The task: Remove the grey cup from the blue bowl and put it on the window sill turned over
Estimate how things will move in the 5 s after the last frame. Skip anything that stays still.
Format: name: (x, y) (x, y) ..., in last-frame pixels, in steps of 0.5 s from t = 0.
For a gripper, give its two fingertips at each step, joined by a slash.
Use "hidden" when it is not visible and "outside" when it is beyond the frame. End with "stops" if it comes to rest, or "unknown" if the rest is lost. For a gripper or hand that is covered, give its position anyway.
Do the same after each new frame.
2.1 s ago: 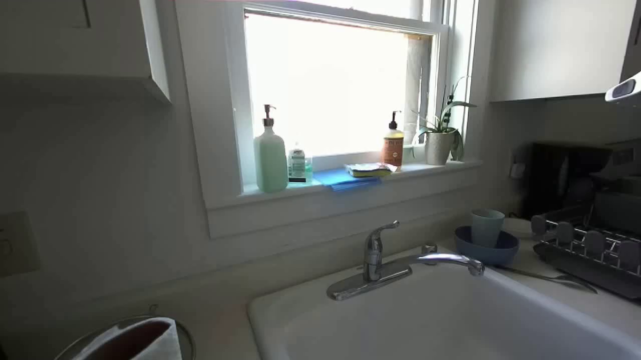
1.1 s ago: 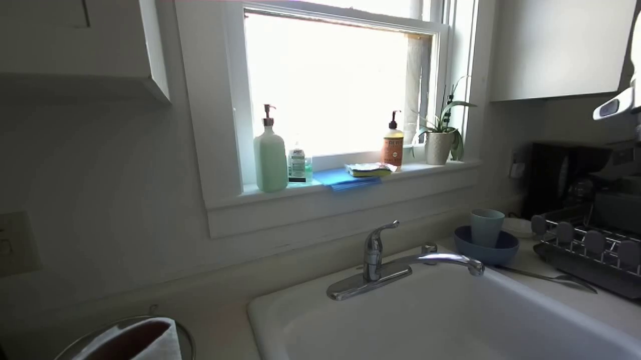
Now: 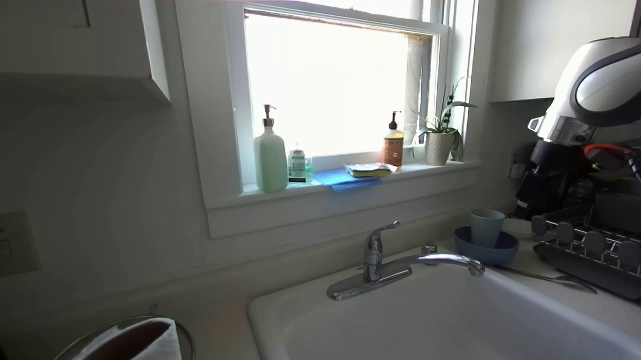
grey cup: (487, 229) (487, 229) (487, 229) (487, 229) (486, 229) (485, 230) (488, 228) (499, 224) (510, 220) (552, 220) (559, 249)
gripper: (537, 207)/(520, 216) (534, 205)/(513, 211) (516, 195)/(489, 196) (513, 204)/(483, 204) (514, 217)/(483, 218) (508, 222)/(489, 223) (504, 221)/(501, 222) (508, 208)/(507, 208) (524, 203)/(523, 203) (562, 198)/(561, 199) (558, 228)/(558, 229)

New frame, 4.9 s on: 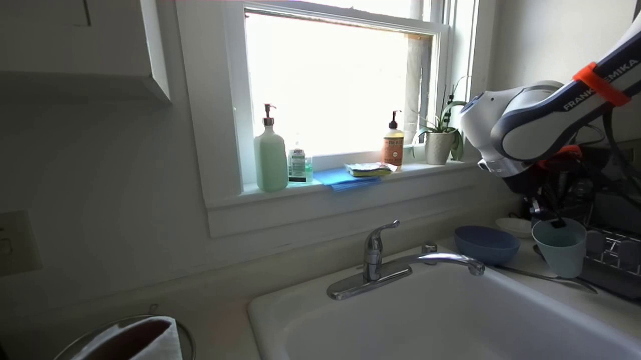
grey cup: (561, 247) (551, 261) (543, 269) (543, 275) (547, 278) (559, 283) (574, 288) (610, 298) (624, 303) stops
gripper: (560, 224)/(560, 225) (544, 240)/(544, 241) (539, 242)/(545, 257) (534, 236)/(545, 265) (532, 238)/(535, 265) (529, 243)/(521, 266) (536, 237)/(515, 255) (564, 236)/(531, 252) (576, 237)/(541, 252) (602, 257)/(566, 275) (635, 275)/(594, 292)

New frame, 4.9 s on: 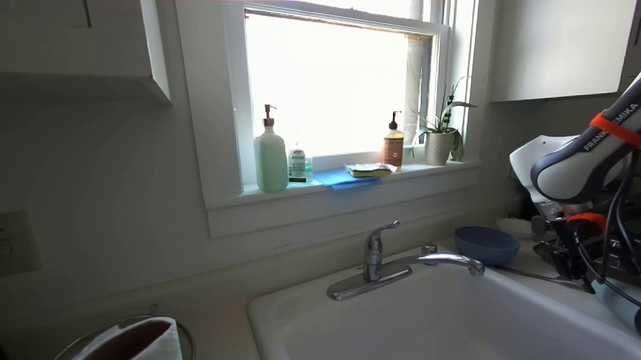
grey cup: (624, 304) (621, 304) (622, 306) (604, 278) (571, 243) (536, 207) (494, 174) (458, 149) (449, 142) (443, 140) (431, 144)
gripper: (633, 274)/(592, 291) (635, 286)/(594, 301) (626, 293)/(594, 304) (595, 265)/(568, 278) (543, 206)/(519, 217) (522, 183)/(498, 192) (495, 162)/(473, 167) (459, 138)/(439, 137) (452, 133)/(433, 131) (453, 127)/(435, 123) (435, 138)/(419, 134)

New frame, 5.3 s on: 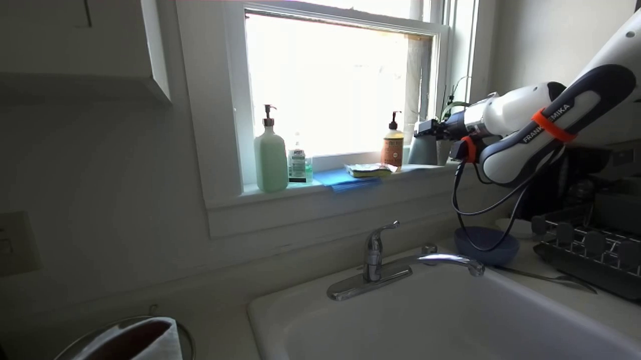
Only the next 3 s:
gripper: (430, 139)/(414, 135) (424, 138)/(408, 135) (423, 137)/(407, 135) (425, 139)/(405, 137) (434, 127)/(411, 125) (444, 118)/(420, 117) (468, 119)/(444, 120)

